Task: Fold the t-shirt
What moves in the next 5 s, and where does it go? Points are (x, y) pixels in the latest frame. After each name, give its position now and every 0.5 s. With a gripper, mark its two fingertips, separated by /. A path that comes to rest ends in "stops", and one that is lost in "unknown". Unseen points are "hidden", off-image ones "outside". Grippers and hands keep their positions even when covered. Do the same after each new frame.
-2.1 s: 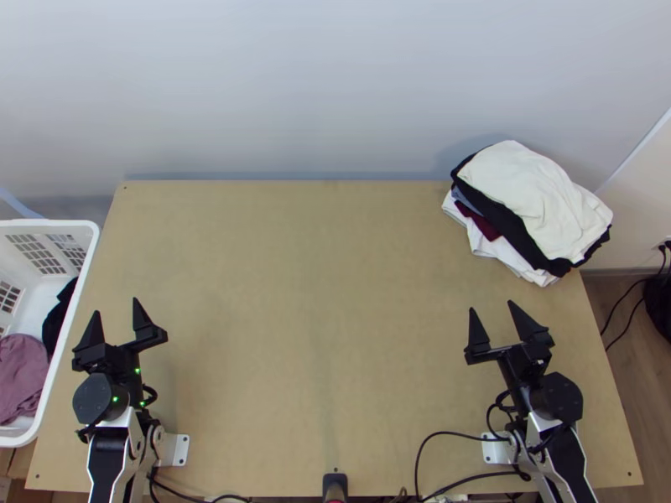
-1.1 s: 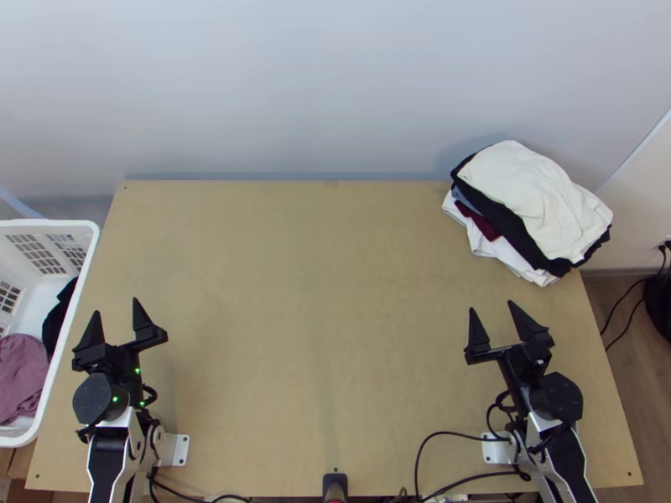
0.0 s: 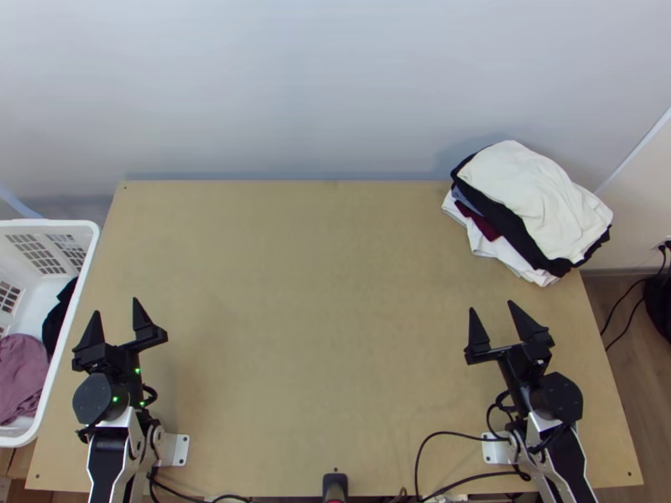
mauve t-shirt: (17, 377) (17, 377) (17, 377) (17, 377) (17, 377) (17, 377) (17, 377) (17, 377) (17, 377) (17, 365) (16, 323)
robot's left gripper: (121, 302)/(121, 302) (129, 300)/(129, 300) (125, 301)/(125, 301) (44, 276)/(44, 276) outside outside outside (1, 345)/(1, 345) (23, 348)/(23, 348) outside outside

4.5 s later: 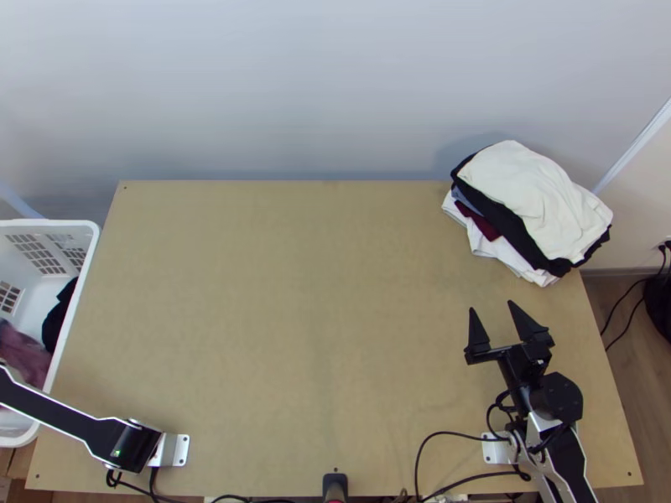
mauve t-shirt: (17, 365) (16, 323) (34, 261) (151, 240) (280, 277) (293, 295) (251, 288) (210, 280) (199, 279) stops
robot's left gripper: outside outside outside (103, 171)/(103, 171) (293, 249)/(293, 249) (289, 283)/(289, 283) (191, 252)/(191, 252) (153, 267)/(153, 267) (144, 238)/(144, 238) (189, 277)/(189, 277) (196, 284)/(196, 284)

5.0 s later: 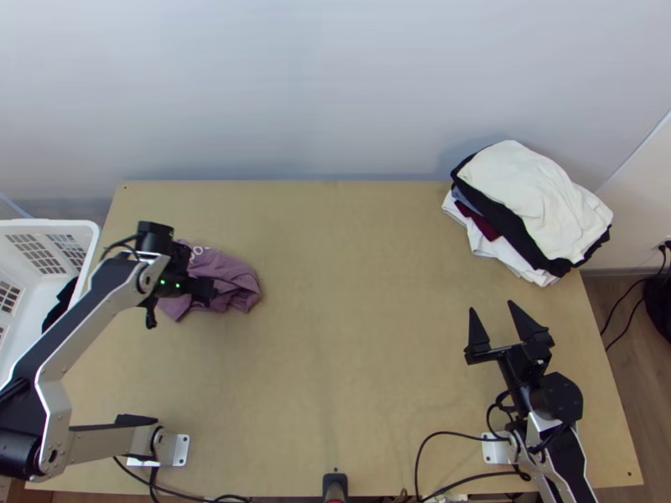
mauve t-shirt: (199, 279) (202, 278) (210, 248) (100, 162) (107, 202) (194, 233) (244, 265) (280, 278) (301, 285) stops
robot's left gripper: (196, 284)/(196, 284) (187, 267)/(187, 267) (148, 171)/(148, 171) (1, 34)/(1, 34) (39, 52)/(39, 52) (178, 107)/(178, 107) (316, 205)/(316, 205) (410, 252)/(410, 252) (400, 202)/(400, 202) (244, 215)/(244, 215) (178, 267)/(178, 267)

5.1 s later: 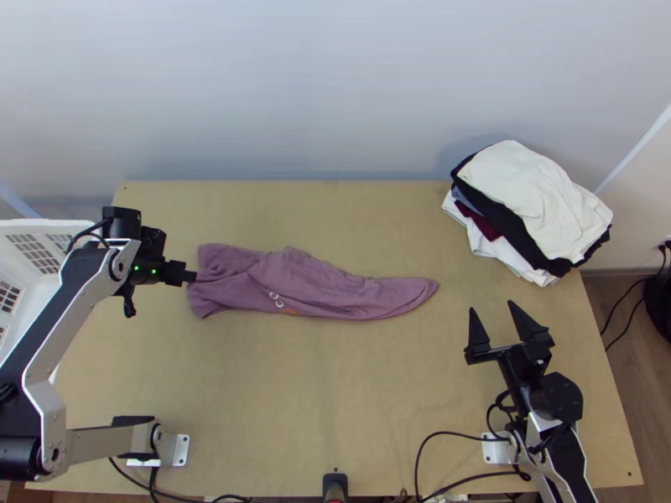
mauve t-shirt: (301, 285) (301, 285) (301, 285) (283, 272) (195, 252) (86, 248) (80, 265) (169, 271) (232, 271) (268, 268) (273, 268)
robot's left gripper: (176, 268)/(176, 268) (183, 274)/(183, 274) (196, 274)/(196, 274) (167, 219)/(167, 219) (52, 175)/(102, 168) outside (49, 88)/(119, 85) (257, 165)/(305, 175) (356, 200)/(396, 214) (421, 212)/(421, 212) (389, 159)/(389, 159)
robot's right gripper: (491, 303)/(491, 303) (491, 303)/(491, 303) (491, 303)/(491, 303) (491, 303)/(491, 303) (491, 303)/(491, 303) (491, 303)/(491, 303) (494, 302)/(494, 302) (518, 292)/(518, 292) (520, 248)/(520, 248) (499, 245)/(499, 245) (461, 250)/(461, 250)

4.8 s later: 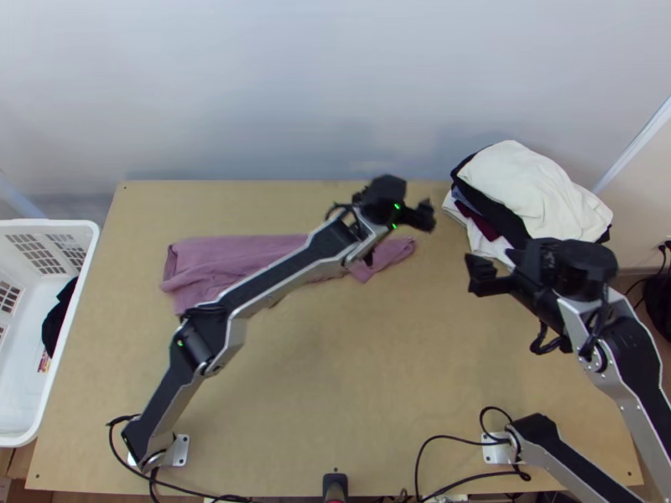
robot's left gripper: (420, 195)/(420, 195) (305, 96)/(305, 96) (186, 65)/(186, 65) (101, 90)/(101, 90) (73, 111)/(73, 111) (65, 122)/(65, 122) stops
robot's right gripper: (486, 249)/(486, 249) (410, 272)/(410, 272) (346, 296)/(346, 296) (300, 302)/(300, 302) (275, 298)/(275, 298) (274, 288)/(274, 288) (293, 263)/(293, 263) (285, 273)/(285, 273) stops

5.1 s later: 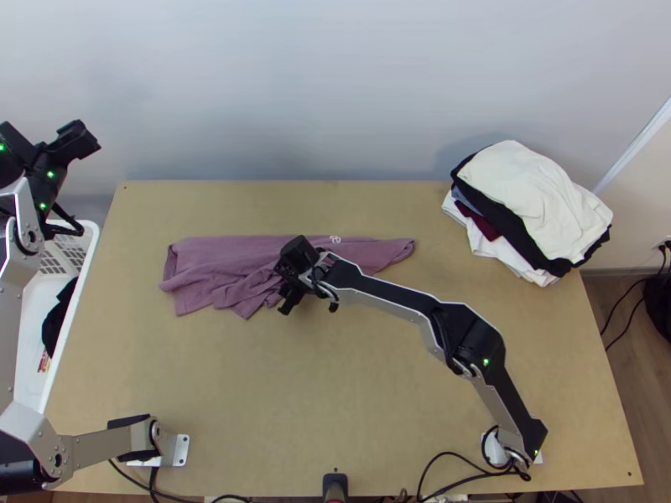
mauve t-shirt: (273, 268) (274, 268) (276, 269) (278, 269) (280, 269) (281, 273) (283, 280) (291, 273) (300, 262) (309, 251) (322, 288)
robot's left gripper: (67, 127)/(67, 127) (74, 141)/(74, 141) (157, 272)/(157, 272) (178, 287)/(178, 287) (195, 278)/(195, 278) (179, 274)/(179, 274) (157, 265)/(193, 278) (148, 236)/(160, 238) (105, 172)/(105, 172) (60, 197)/(78, 196) (129, 293)/(169, 294)
robot's right gripper: (285, 276)/(285, 276) (289, 271)/(289, 271) (294, 270)/(294, 270) (293, 260)/(293, 260) (300, 262)/(300, 262) (316, 261)/(316, 261) (336, 273)/(336, 273) (370, 230)/(370, 230) (409, 187)/(409, 187) (520, 213)/(520, 213) (500, 283)/(500, 283)

